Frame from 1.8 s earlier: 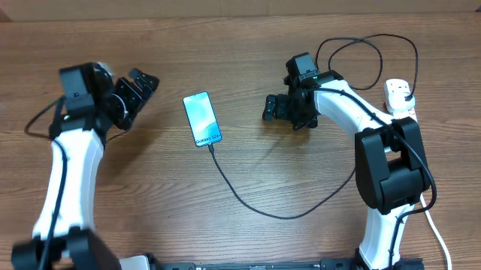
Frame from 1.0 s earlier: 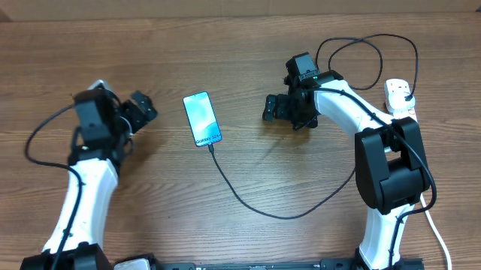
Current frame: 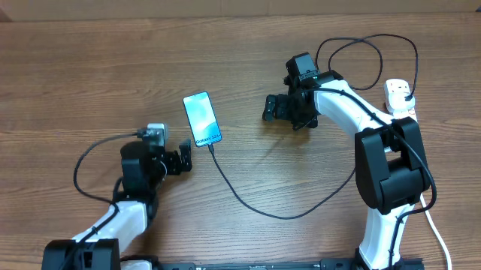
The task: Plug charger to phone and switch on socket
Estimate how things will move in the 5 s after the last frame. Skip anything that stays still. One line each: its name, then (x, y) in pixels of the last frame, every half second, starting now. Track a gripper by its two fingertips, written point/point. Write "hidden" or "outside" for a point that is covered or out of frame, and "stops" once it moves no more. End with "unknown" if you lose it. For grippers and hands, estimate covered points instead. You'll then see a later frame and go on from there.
robot's left gripper: (156, 143)/(189, 144) (155, 157)/(188, 159) (154, 166)/(187, 167) (152, 171)/(186, 172) (144, 164)/(180, 165) (135, 157)/(174, 159) stops

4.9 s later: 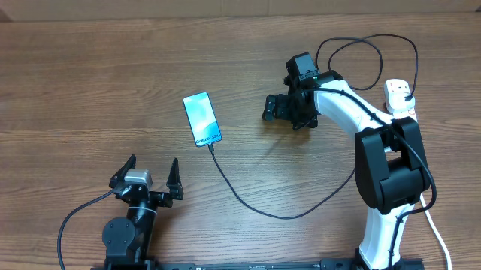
robot's right gripper: (266, 117)/(296, 122) (266, 115)/(295, 119) (351, 100)/(352, 101) (433, 100)/(456, 122) (426, 111)/(453, 132) (415, 117)/(442, 137) (413, 111)/(439, 132) stops

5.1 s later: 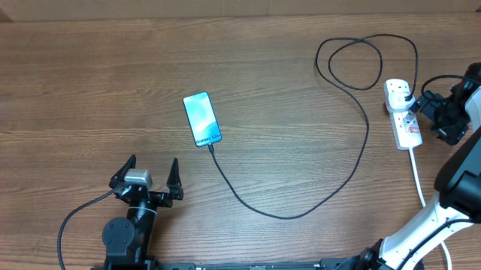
robot's right gripper: (411, 113)/(438, 135) (411, 112)/(438, 135) (411, 113)/(437, 136) (410, 112)/(434, 136) (413, 111)/(434, 136) (422, 101)/(446, 127) (419, 93)/(444, 117) (424, 85)/(446, 106) (415, 85)/(445, 103) stops

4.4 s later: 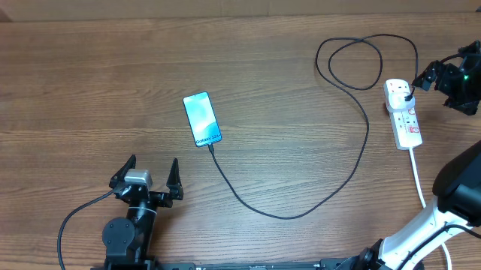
robot's right gripper: (414, 85)/(445, 102) (414, 85)/(445, 102) (414, 85)/(445, 101) (415, 85)/(445, 102) (421, 66)/(458, 79) (370, 59)/(418, 52) (362, 108)/(413, 92) (331, 156)/(369, 145) (320, 142)/(356, 128) (317, 155)/(352, 141) (315, 170)/(348, 157)

